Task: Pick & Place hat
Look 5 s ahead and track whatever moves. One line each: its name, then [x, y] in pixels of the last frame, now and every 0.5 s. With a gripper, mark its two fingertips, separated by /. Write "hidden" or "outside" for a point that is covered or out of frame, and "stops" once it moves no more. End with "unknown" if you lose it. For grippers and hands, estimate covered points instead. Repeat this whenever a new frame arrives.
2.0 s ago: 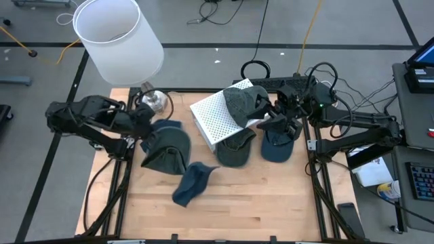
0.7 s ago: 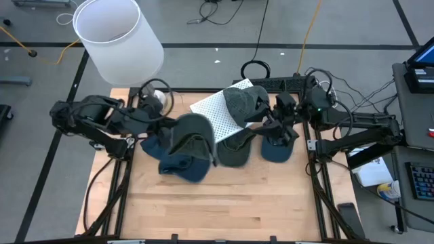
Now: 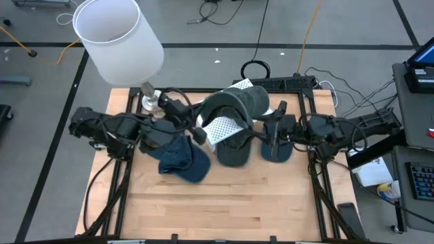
dark green baseball cap: [227, 111] [235, 110] [239, 111] [254, 104] [262, 127] [290, 158] [298, 165] [300, 169] [296, 171] [290, 174] [289, 172]
robot's left gripper: [204, 103]/[204, 103] [214, 105]/[214, 105] [217, 110]/[219, 112] [206, 111]/[212, 118] [201, 111]/[207, 119] [212, 116]/[215, 123] [218, 117]/[218, 119] [238, 132]/[236, 132] [257, 153]/[254, 152] [255, 155]/[246, 151] [250, 156]/[240, 151]
robot's right gripper: [249, 129]/[252, 117] [250, 119]/[255, 107] [255, 109]/[255, 108] [273, 97]/[273, 97] [292, 110]/[292, 110] [313, 136]/[313, 136] [331, 144]/[331, 144] [325, 151]/[325, 150] [321, 152]/[322, 152] [317, 154]/[317, 153] [316, 155]/[316, 154]

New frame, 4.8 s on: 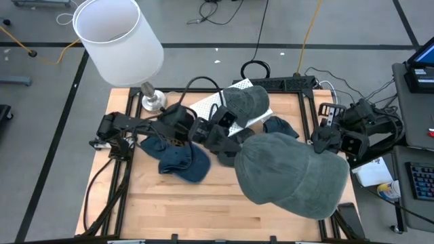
dark green baseball cap: [290, 174] [286, 170] [275, 158] [230, 134] [206, 111] [206, 103] [216, 96] [235, 84] [248, 84] [250, 90] [249, 97]
robot's left gripper: [249, 155]/[238, 150] [247, 154]/[243, 152] [242, 150]/[241, 150] [214, 120]/[214, 120] [206, 94]/[206, 94] [201, 83]/[201, 83] [218, 80]/[219, 80] [238, 66]/[238, 66] [251, 63]/[251, 63] [252, 75]/[252, 75] [246, 86]/[246, 86]
robot's right gripper: [318, 154]/[318, 153] [316, 155]/[316, 154] [300, 142]/[297, 131] [295, 140]/[283, 121] [285, 146]/[274, 130] [279, 127]/[278, 107] [296, 104]/[299, 86] [303, 103]/[306, 85] [300, 108]/[303, 88] stops

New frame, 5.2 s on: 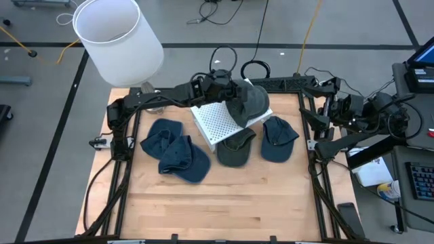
robot's left gripper: [244, 89]/[244, 89] [236, 95]/[236, 95] [237, 95]/[237, 95] [237, 98]/[239, 98] [230, 97]/[237, 98] [221, 90]/[231, 91] [219, 99]/[227, 102] [217, 133]/[222, 141] [196, 170]/[197, 181] [188, 181]/[188, 193] [187, 183]/[187, 196]
robot's right gripper: [298, 109]/[301, 90] [298, 109]/[301, 90] [289, 115]/[292, 95] [287, 116]/[290, 96] [287, 116]/[290, 97] [287, 116]/[290, 97] [285, 117]/[288, 98] [278, 122]/[279, 104] [264, 133]/[265, 117] [246, 153]/[247, 138] [245, 164]/[245, 150]

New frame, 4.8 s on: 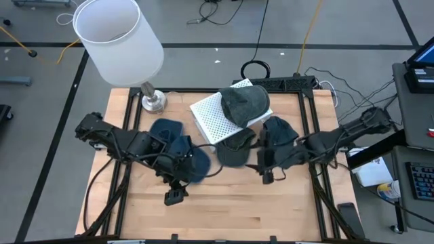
dark green baseball cap: [235, 147] [235, 147] [235, 147] [235, 147] [234, 148] [239, 159] [244, 179] [248, 209] [258, 199] [276, 161] [282, 122]
robot's left gripper: [187, 182]/[187, 195] [187, 183]/[187, 197] [187, 183]/[187, 196] [187, 182]/[188, 195] [187, 182]/[188, 195] [187, 182]/[187, 195] [189, 179]/[189, 192] [190, 180]/[192, 192] [198, 178]/[201, 190] [195, 155]/[197, 170] [186, 126]/[189, 139]
robot's right gripper: [245, 164]/[244, 149] [247, 166]/[245, 153] [252, 167]/[249, 157] [248, 161]/[243, 153] [244, 160]/[239, 155] [245, 169]/[245, 168] [249, 198]/[249, 197] [264, 218]/[264, 218] [295, 204]/[295, 204] [330, 180]/[330, 179] [330, 144]/[330, 144]

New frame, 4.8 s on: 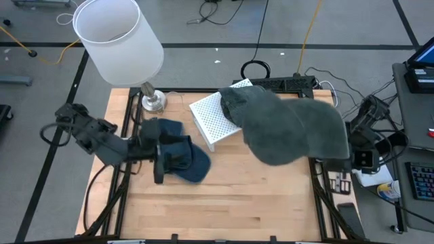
dark green baseball cap: [292, 128] [267, 114] [243, 100] [218, 86] [217, 87] [215, 86] [202, 98] [187, 119] [195, 107] [198, 88] [218, 75]
robot's left gripper: [188, 138]/[191, 153] [189, 113]/[189, 126] [193, 100]/[191, 113] [193, 101]/[187, 116] [187, 106]/[181, 116] [180, 111]/[179, 113] [177, 110]/[177, 111] [184, 109]/[183, 110] [196, 93]/[196, 94] [197, 70]/[198, 71] [222, 53]/[222, 53]
robot's right gripper: [335, 157]/[335, 157] [317, 135]/[317, 135] [288, 122]/[288, 122] [266, 115]/[266, 115] [267, 114]/[267, 114] [270, 108]/[270, 107] [244, 119]/[242, 108] [223, 145]/[219, 132] [232, 159]/[230, 148] [245, 141]/[246, 130] [261, 128]/[263, 115]

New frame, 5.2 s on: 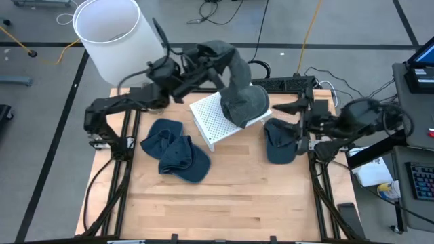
dark green baseball cap: [230, 70] [239, 80] [246, 90] [245, 98] [245, 101] stops
robot's left gripper: [232, 49]/[233, 49] [249, 55]/[250, 55] [251, 70]/[252, 70] [251, 84]/[251, 84] [241, 90]/[242, 91] [235, 99]/[236, 100] [231, 95]/[238, 100] [222, 96]/[231, 100] [211, 109]/[220, 115] [195, 132]/[202, 140] [186, 147]/[191, 157]
robot's right gripper: [270, 121]/[271, 108] [292, 105]/[293, 91] [291, 108]/[293, 94] [292, 107]/[294, 93] [292, 107]/[295, 93] [291, 108]/[293, 93] [284, 114]/[287, 99] [285, 112]/[287, 98] [284, 112]/[286, 98] [270, 118]/[274, 109] [252, 122]/[259, 116]

